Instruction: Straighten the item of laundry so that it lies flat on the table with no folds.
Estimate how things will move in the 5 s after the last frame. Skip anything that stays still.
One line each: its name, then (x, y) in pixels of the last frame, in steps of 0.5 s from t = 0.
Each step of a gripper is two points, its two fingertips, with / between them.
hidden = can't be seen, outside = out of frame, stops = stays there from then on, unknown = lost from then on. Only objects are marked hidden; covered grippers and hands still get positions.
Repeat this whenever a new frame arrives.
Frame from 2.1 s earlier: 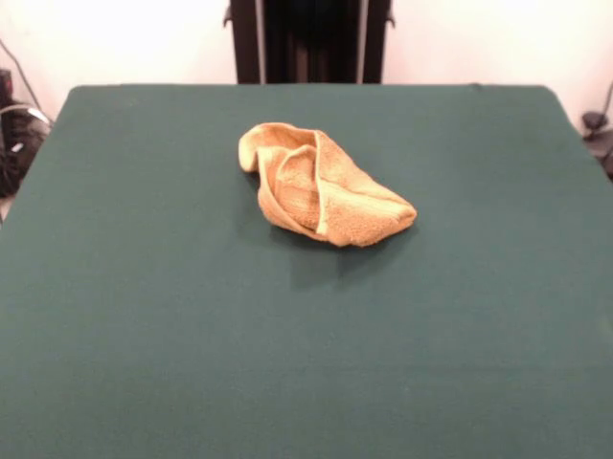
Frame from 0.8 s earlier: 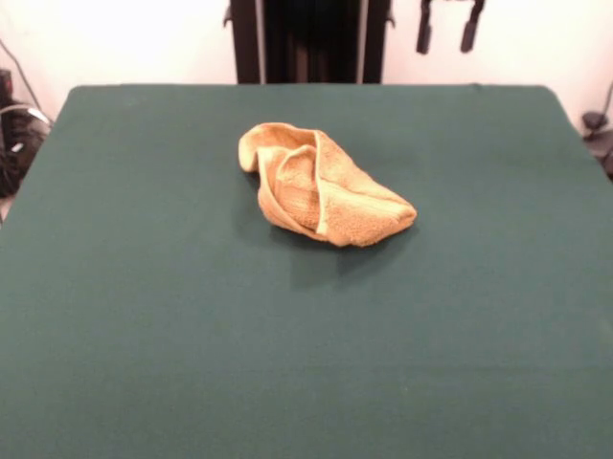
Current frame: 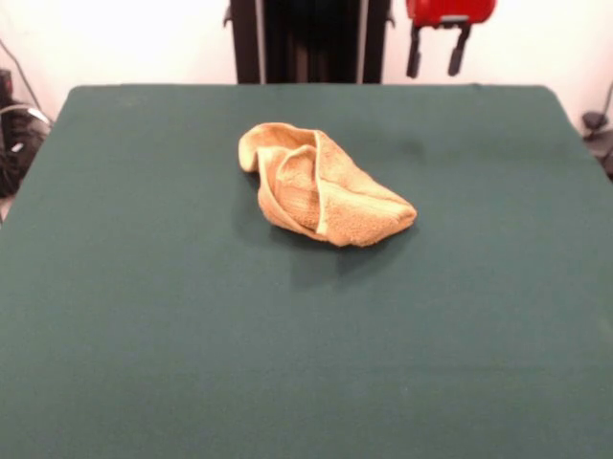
gripper: (456, 65)/(426, 67) (452, 65)/(421, 66) (453, 49)/(421, 50) (457, 27)/(425, 28) (457, 17)/(425, 18) (457, 18)/(424, 19) (449, 22)/(416, 23) (444, 50)/(410, 51) (440, 90)/(407, 91) (435, 110)/(403, 111) (436, 116)/(403, 117)

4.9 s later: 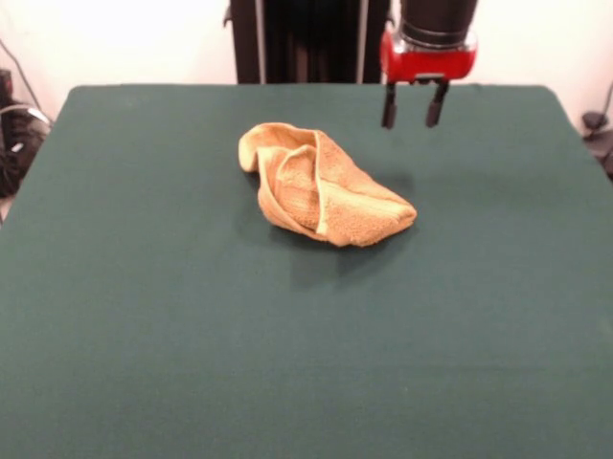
gripper: (435, 116)/(403, 117) (436, 117)/(404, 119) (437, 118)/(405, 120) (442, 123)/(408, 125) (446, 126)/(410, 128) (449, 130)/(413, 131) (450, 130)/(413, 132) (449, 132)/(411, 133) (446, 137)/(409, 139) (439, 140)/(403, 141) (406, 142)/(368, 142)

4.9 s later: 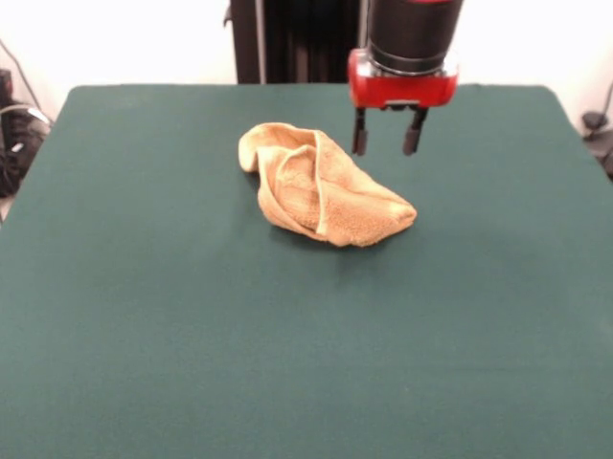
gripper: (413, 142)/(375, 143) (387, 137)/(348, 136) (390, 130)/(350, 129) (394, 130)/(353, 129) (371, 132)/(330, 131) (379, 133)/(338, 133) (376, 133)/(335, 133) (374, 133)/(334, 133) (375, 130)/(335, 130) (374, 134)/(333, 134) (373, 143)/(332, 143)

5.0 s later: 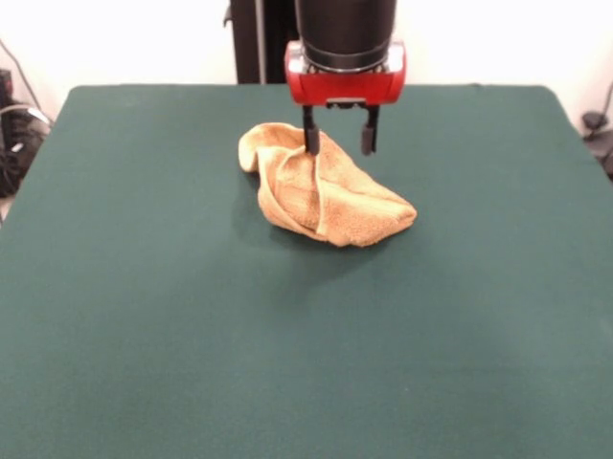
gripper: (373, 143)/(332, 143) (373, 153)/(332, 154) (371, 155)/(330, 156) (368, 156)/(326, 156) (367, 166)/(325, 167) (365, 179)/(324, 179) (365, 180)/(324, 181) (360, 178)/(319, 179) (347, 179)/(306, 179) (342, 180)/(301, 180) (354, 180)/(313, 181)

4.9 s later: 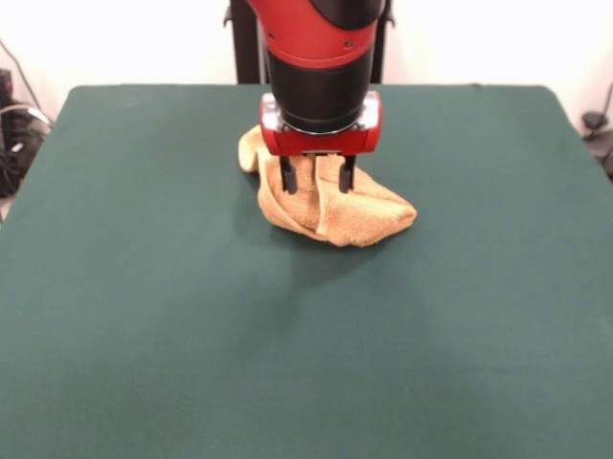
gripper: (352, 180)/(311, 181) (365, 180)/(323, 181) (361, 188)/(319, 189) (358, 197)/(316, 198) (361, 178)/(318, 179) (364, 153)/(318, 154) (364, 148)/(318, 149) (364, 151)/(319, 151) (373, 167)/(328, 168) (384, 166)/(340, 168) (376, 167)/(333, 168)

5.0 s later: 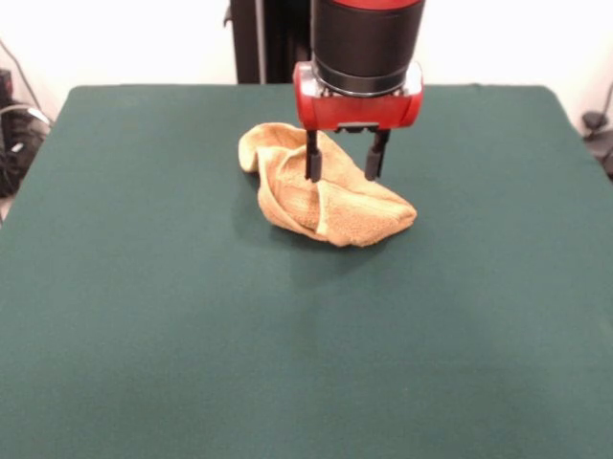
gripper: (377, 167)/(333, 168) (372, 169)/(328, 170) (370, 174)/(325, 174) (367, 189)/(320, 189) (364, 213)/(318, 214) (365, 230)/(321, 231) stops

